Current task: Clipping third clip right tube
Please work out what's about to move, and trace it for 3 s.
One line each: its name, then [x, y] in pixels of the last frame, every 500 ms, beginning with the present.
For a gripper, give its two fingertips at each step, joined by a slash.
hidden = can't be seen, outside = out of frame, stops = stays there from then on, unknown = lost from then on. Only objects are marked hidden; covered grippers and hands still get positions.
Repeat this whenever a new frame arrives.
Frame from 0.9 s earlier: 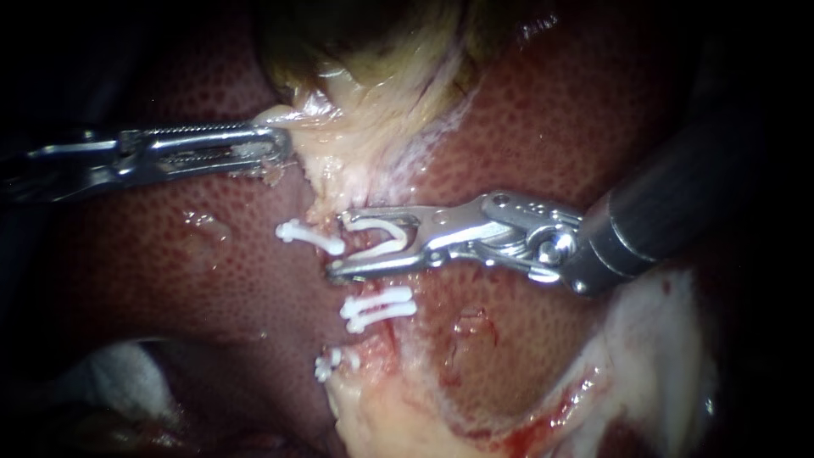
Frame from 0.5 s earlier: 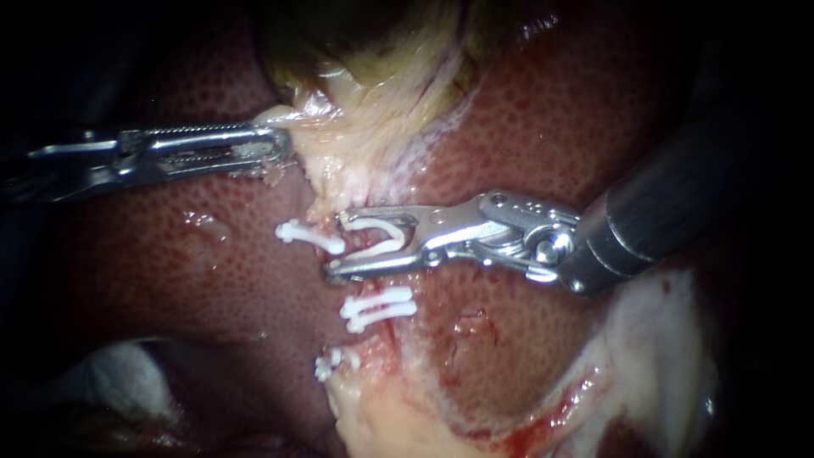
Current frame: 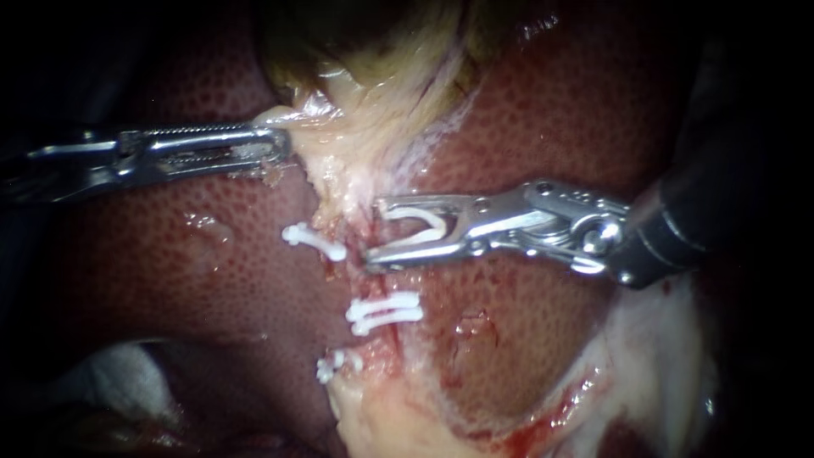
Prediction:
white V-shaped surgical clip: [413, 230] [421, 254] [402, 276] [375, 293] [363, 297] [357, 289] [357, 282]
thin red tissue tube: [378, 276] [380, 278] [378, 279] [371, 280] [361, 281] stops
right gripper: [376, 206]/[364, 261] [383, 231]/[373, 284] [366, 252]/[355, 306] [339, 269]/[330, 324] [323, 275]/[317, 330] [315, 270]/[310, 321] [315, 266]/[312, 313]

